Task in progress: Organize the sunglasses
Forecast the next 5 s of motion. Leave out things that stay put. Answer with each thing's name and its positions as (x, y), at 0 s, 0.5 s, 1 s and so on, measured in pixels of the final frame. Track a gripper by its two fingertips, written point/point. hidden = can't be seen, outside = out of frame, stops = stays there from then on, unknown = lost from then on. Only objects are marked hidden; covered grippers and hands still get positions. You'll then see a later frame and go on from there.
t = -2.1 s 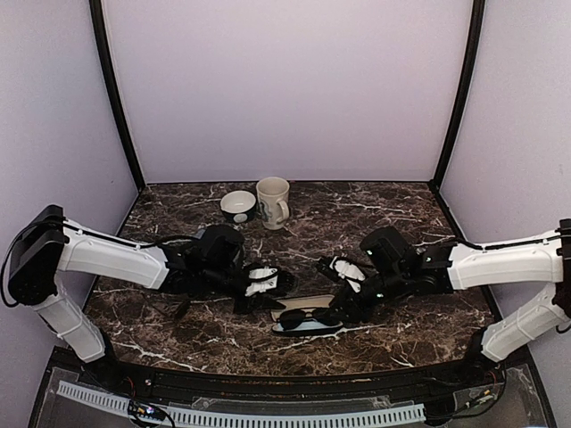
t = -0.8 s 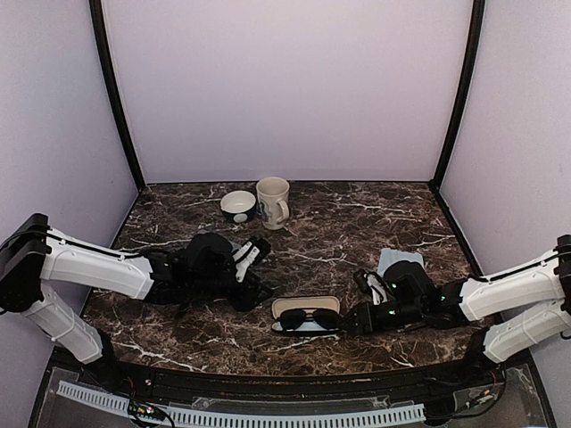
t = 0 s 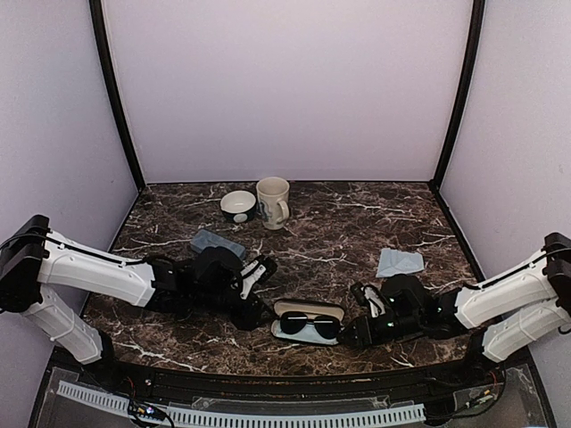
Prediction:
robot's left gripper: (263, 305)/(275, 316) (265, 312)/(276, 323) (264, 321)/(274, 329) (268, 321)/(277, 326) (270, 325)/(278, 328) (269, 336)/(278, 341) (260, 332)/(270, 339) (273, 332)/(280, 349) (306, 333)/(312, 359) (307, 326)/(314, 359) (304, 325)/(310, 358)
robot's right gripper: (337, 339)/(345, 338) (335, 340)/(343, 339) (335, 344)/(343, 342) (341, 336)/(343, 336) (342, 334)/(344, 334) (341, 331)/(343, 331) (340, 329)/(342, 329) stops

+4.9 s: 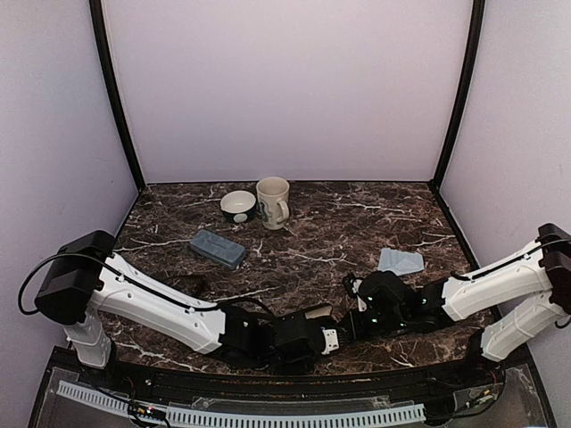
robot's left gripper: (304, 324)/(311, 357) (303, 323)/(308, 357) (303, 328)/(309, 358) (302, 333)/(308, 358) (300, 328)/(308, 361) (298, 324)/(309, 362) (276, 288)/(295, 312) (280, 314)/(289, 326) (283, 321)/(290, 330) stops

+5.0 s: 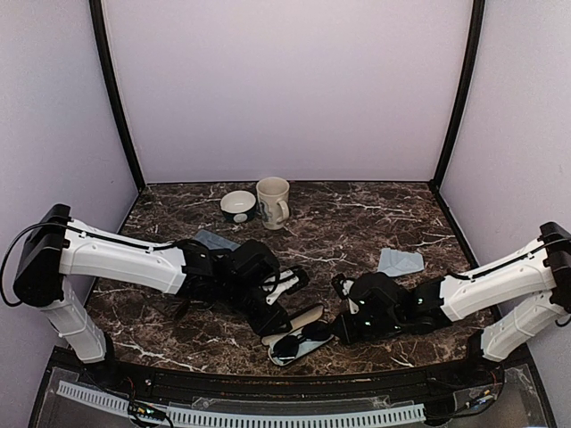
robot's left gripper: (283, 321)/(290, 330) (284, 321)/(292, 331) (286, 321)/(293, 331) (285, 321)/(293, 332) (286, 323)/(294, 334) (288, 325)/(295, 336) (289, 327)/(297, 339) (291, 329)/(299, 341) (292, 331)/(299, 344) (293, 332)/(300, 344) (297, 334)/(305, 350)

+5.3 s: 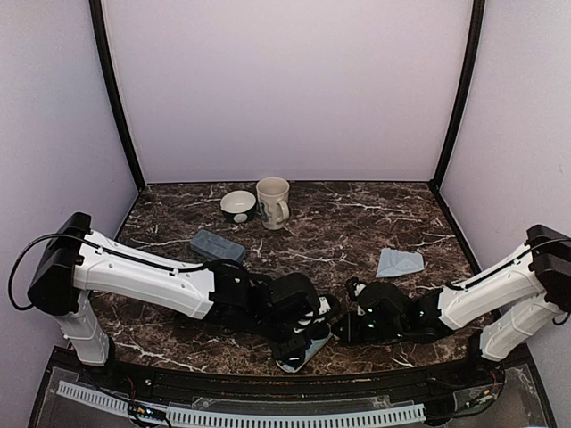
black glasses case with beige lining: (302, 342) (307, 344) (309, 344) (310, 344) (305, 338) (298, 328) (295, 323) stops
robot's left gripper: (299, 336)/(307, 354) (321, 382)/(323, 401) (309, 347)/(316, 379) (296, 321)/(318, 357) (298, 331)/(320, 360) (290, 315)/(305, 337) (287, 305)/(302, 336) (289, 309)/(302, 333) (290, 313)/(303, 333) stops
robot's right gripper: (332, 330)/(332, 330) (326, 332)/(327, 332) (336, 324)/(341, 324) (339, 322)/(348, 323) (337, 325)/(345, 326) (336, 315)/(346, 317) (337, 307)/(347, 310) (328, 325)/(336, 326) (318, 326)/(327, 325) (319, 326)/(328, 321) (318, 328)/(329, 320)

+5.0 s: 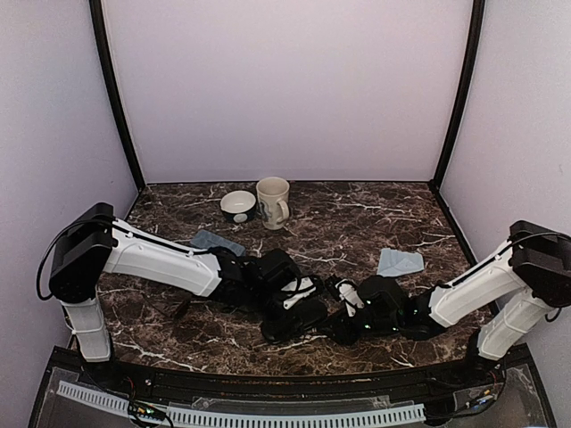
black glasses case with beige lining: (294, 321) (294, 322) (294, 325) (294, 329) (294, 330) stops
robot's left gripper: (290, 314)/(302, 334) (290, 315)/(301, 336) (289, 318)/(299, 338) (290, 322)/(298, 343) (293, 326)/(299, 347) (292, 325)/(298, 347) (293, 325)/(299, 347) (294, 326)/(300, 348) (295, 327)/(300, 348) (294, 327)/(299, 348) (291, 329)/(294, 351)
robot's right gripper: (318, 328)/(329, 320) (317, 331)/(330, 318) (316, 334)/(329, 318) (320, 349)/(330, 330) (315, 346)/(325, 328) (316, 343)/(323, 330) (315, 350)/(324, 330) (315, 346)/(329, 322) (314, 343)/(326, 324) (316, 343)/(326, 325) (316, 347)/(323, 329)

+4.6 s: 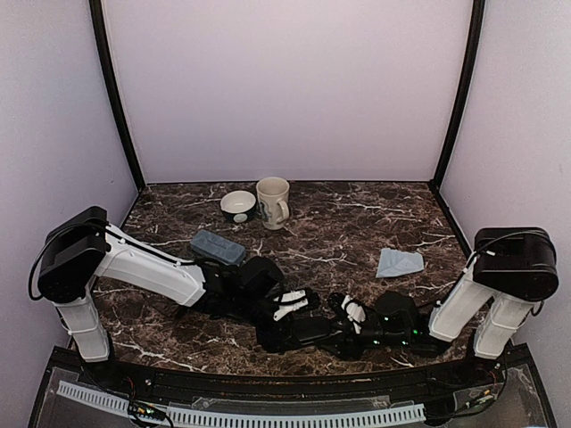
black glasses case with beige lining: (295, 333) (293, 335) (291, 336) (290, 336) (288, 317) (295, 273) (302, 248) stops
robot's left gripper: (294, 327)/(299, 349) (289, 329)/(292, 352) (288, 330)/(290, 354) (288, 330)/(290, 353) (283, 319)/(290, 342) (292, 258)/(307, 275) (295, 240)/(310, 255) (288, 239)/(311, 259) (231, 227)/(261, 242) (185, 230)/(216, 234) (200, 233)/(219, 233)
robot's right gripper: (316, 344)/(325, 326) (315, 348)/(322, 330) (319, 349)/(324, 333) (324, 345)/(327, 338) (336, 330)/(346, 322) (363, 286)/(388, 281) (365, 282)/(396, 282) (362, 280)/(394, 280) (349, 271)/(380, 270) (325, 278)/(353, 276) (304, 288)/(331, 286)

